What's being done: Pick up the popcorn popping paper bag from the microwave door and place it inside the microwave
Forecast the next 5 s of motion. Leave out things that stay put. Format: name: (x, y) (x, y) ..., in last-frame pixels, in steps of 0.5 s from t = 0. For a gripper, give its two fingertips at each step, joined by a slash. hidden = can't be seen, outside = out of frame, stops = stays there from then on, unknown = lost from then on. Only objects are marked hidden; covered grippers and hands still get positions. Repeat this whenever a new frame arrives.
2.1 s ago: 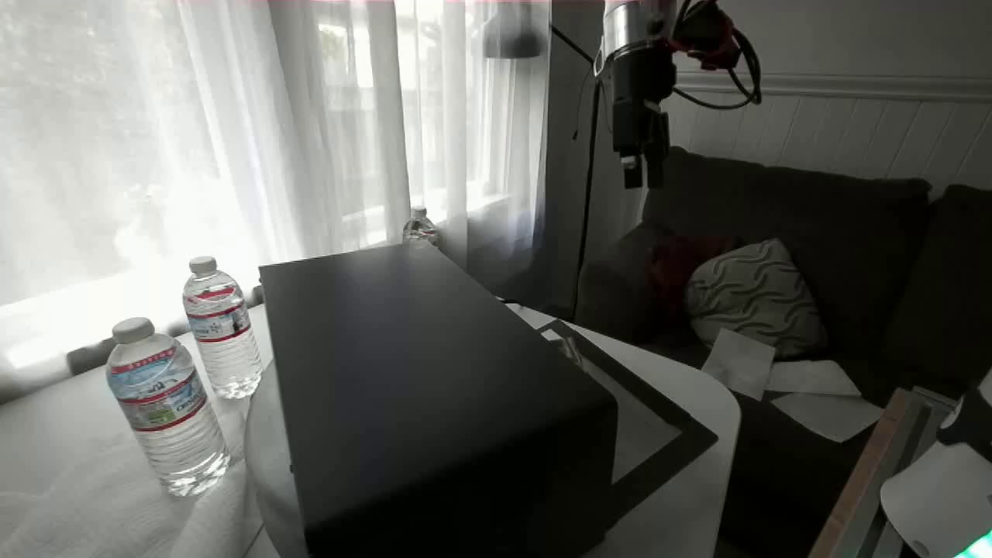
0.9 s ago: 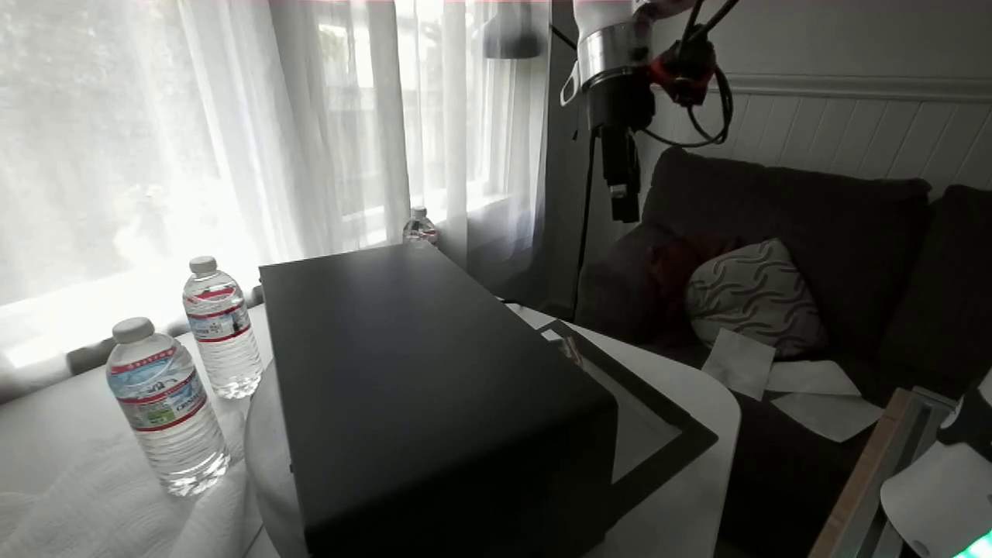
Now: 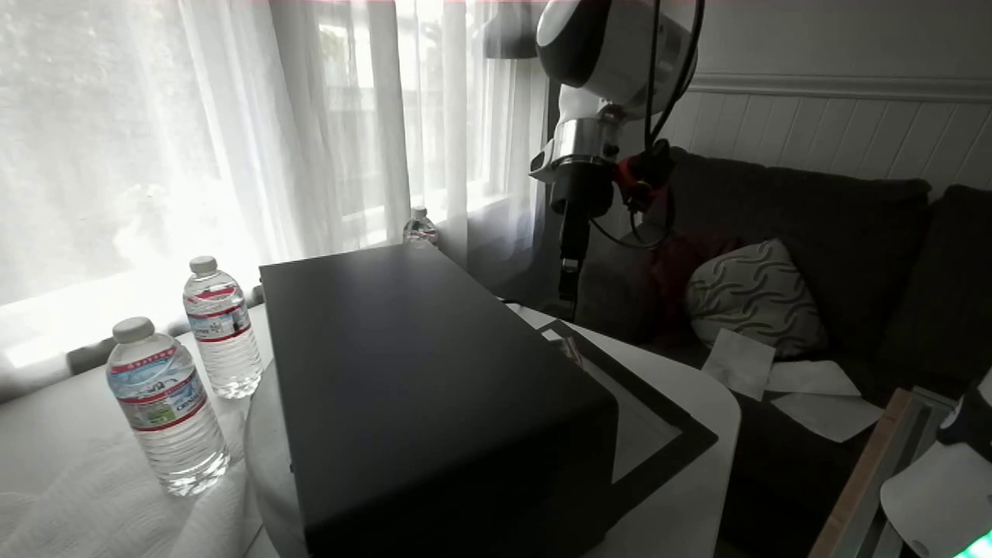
orange and white popcorn bag: (547, 394) (547, 394) (547, 394) (547, 394) (547, 394) (550, 394) (560, 397) (568, 399) (581, 397) (594, 386) (602, 375)
gripper: (569, 300)/(569, 295) (567, 303)/(567, 298) (574, 326)/(584, 317) (568, 338)/(577, 329) (563, 345)/(572, 336) (564, 355)/(571, 349) (570, 359)/(573, 356) (578, 360)/(578, 360) (591, 353)/(591, 353) (603, 335)/(603, 335) (616, 320)/(616, 320)

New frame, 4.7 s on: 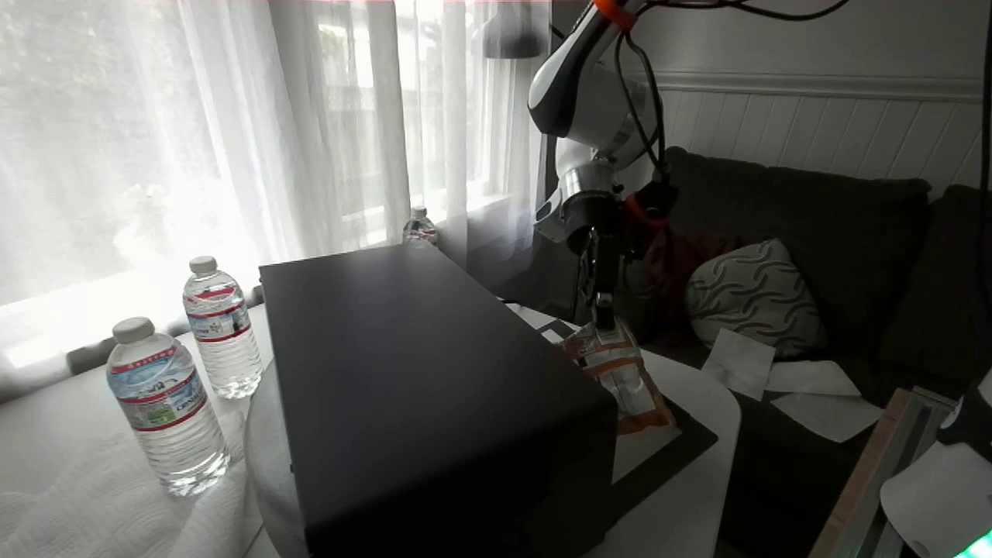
orange and white popcorn bag: (598, 383) (604, 371) (608, 362) (611, 353) (590, 347) (568, 340) hidden hidden hidden hidden hidden
gripper: (608, 330)/(608, 330) (619, 316)/(619, 316) (624, 308)/(625, 308) (633, 294)/(633, 294) (625, 274)/(625, 273) (605, 279)/(605, 278) (580, 307)/(580, 307) (564, 331)/(564, 330) (539, 359)/(539, 359) (499, 363)/(499, 362) (477, 357)/(479, 352)

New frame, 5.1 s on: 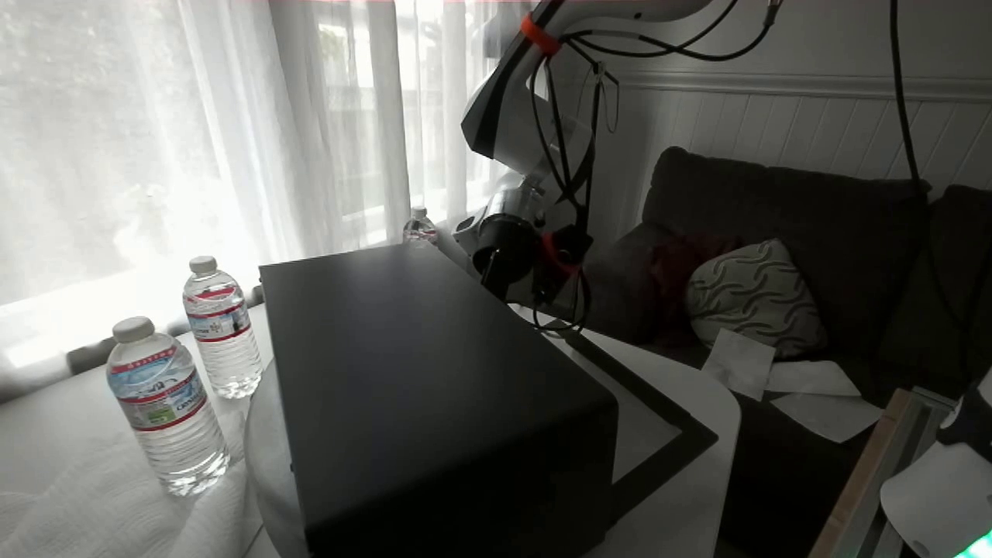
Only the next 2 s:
gripper: (475, 359)/(479, 350) (480, 342)/(489, 323) (524, 308)/(534, 292) (567, 241)/(575, 230) (592, 210)/(600, 201)

